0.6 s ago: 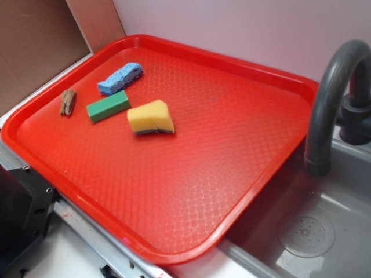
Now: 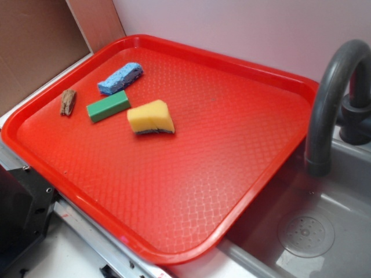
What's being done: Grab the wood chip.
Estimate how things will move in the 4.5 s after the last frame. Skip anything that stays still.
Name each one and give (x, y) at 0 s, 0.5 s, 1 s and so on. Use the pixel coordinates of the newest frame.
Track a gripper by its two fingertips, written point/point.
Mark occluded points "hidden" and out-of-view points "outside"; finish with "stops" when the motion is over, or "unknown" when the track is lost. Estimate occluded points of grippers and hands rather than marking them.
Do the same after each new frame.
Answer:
brown wood chip: (68, 102) (68, 102) (68, 102) (68, 102) (68, 102) (70, 100) (73, 98) (69, 78) (64, 44) (60, 17)
blue sponge: (121, 79) (121, 79) (121, 79) (121, 79) (121, 79) (126, 76) stops
robot's right gripper: outside outside/(38, 25) (19, 65)/(61, 52) (37, 85)/(75, 72) (52, 104)/(87, 91) (67, 98)/(100, 86) (76, 96)/(94, 89) (75, 98)/(93, 91) (67, 44)/(84, 38) (70, 7)/outside

